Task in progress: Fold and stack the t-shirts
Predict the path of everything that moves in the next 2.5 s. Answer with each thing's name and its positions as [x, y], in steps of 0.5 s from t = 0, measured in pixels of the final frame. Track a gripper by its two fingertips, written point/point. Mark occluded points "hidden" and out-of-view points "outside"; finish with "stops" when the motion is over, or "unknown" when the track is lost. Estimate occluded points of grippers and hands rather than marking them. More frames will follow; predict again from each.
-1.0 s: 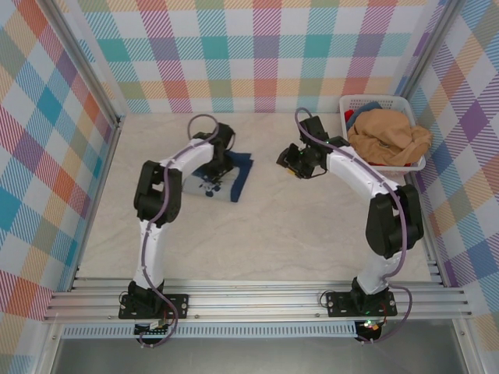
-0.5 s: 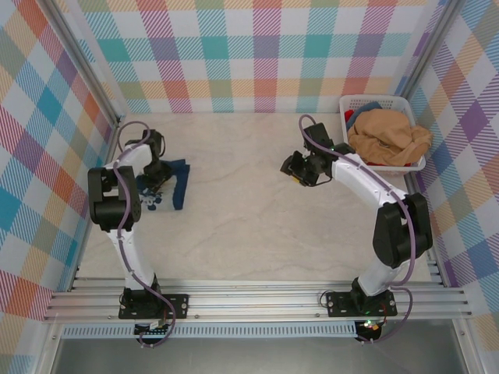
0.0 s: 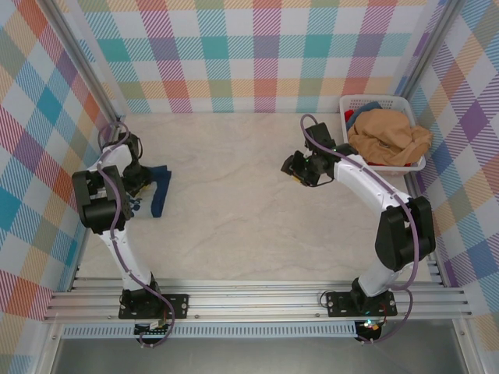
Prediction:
robot's left gripper: [137, 194]/[143, 190] [133, 192]/[146, 184] [125, 172]/[149, 154] [145, 191]/[172, 184] [151, 191]/[177, 185] [150, 187]/[176, 182]
robot's right gripper: [285, 171]/[293, 177] [287, 173]/[298, 179] [318, 156]/[346, 167] [328, 193]/[356, 195] [337, 184]/[363, 187] [333, 180]/[358, 181]

